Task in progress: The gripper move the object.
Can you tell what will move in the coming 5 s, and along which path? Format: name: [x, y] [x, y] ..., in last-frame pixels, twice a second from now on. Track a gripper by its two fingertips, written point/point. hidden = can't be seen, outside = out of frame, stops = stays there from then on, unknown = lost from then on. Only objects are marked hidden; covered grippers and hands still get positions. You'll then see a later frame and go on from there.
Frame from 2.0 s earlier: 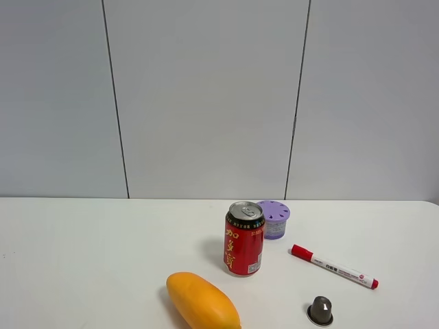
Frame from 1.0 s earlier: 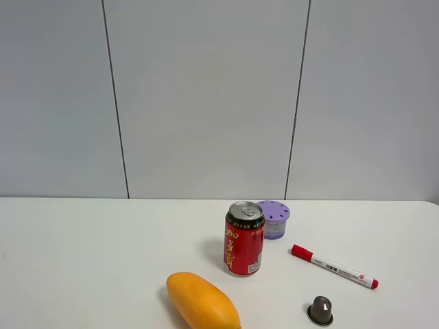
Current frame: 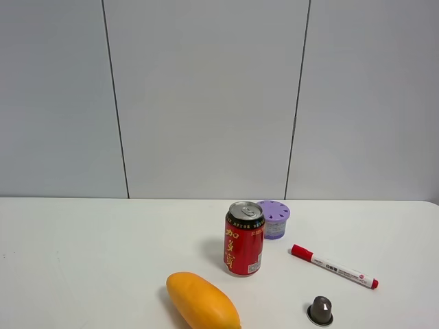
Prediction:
black robot gripper: outside [16, 71]/[12, 58] [135, 130]/[143, 108] [199, 200]/[194, 168] [213, 194]/[202, 177] [232, 217]/[215, 201] [249, 239]/[226, 223] [259, 250]/[234, 231] [270, 237]/[245, 220] [280, 236]/[255, 220] [282, 243]/[259, 225]

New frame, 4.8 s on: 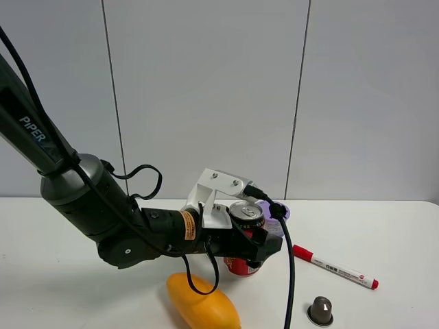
red drink can: [244, 239] [246, 239] [247, 239] [239, 202] [166, 209] [106, 220] [87, 236] [98, 251] [106, 265] [115, 277] [124, 279]
black robot gripper: [281, 244]/[257, 225] [284, 241]/[261, 224] [276, 241]/[263, 228] [269, 202]/[256, 188] [201, 204]/[186, 187] [144, 210]/[124, 193] [125, 222]/[101, 208] [132, 245]/[117, 229] [132, 272]/[134, 250] [131, 296]/[150, 268] [130, 310]/[159, 273]

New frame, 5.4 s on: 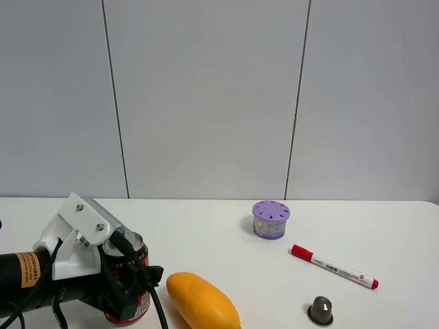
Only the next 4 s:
black robot gripper: [129, 312]/[161, 273] [129, 309]/[166, 269] [126, 300]/[168, 259] [115, 295]/[164, 251] outside outside outside outside outside

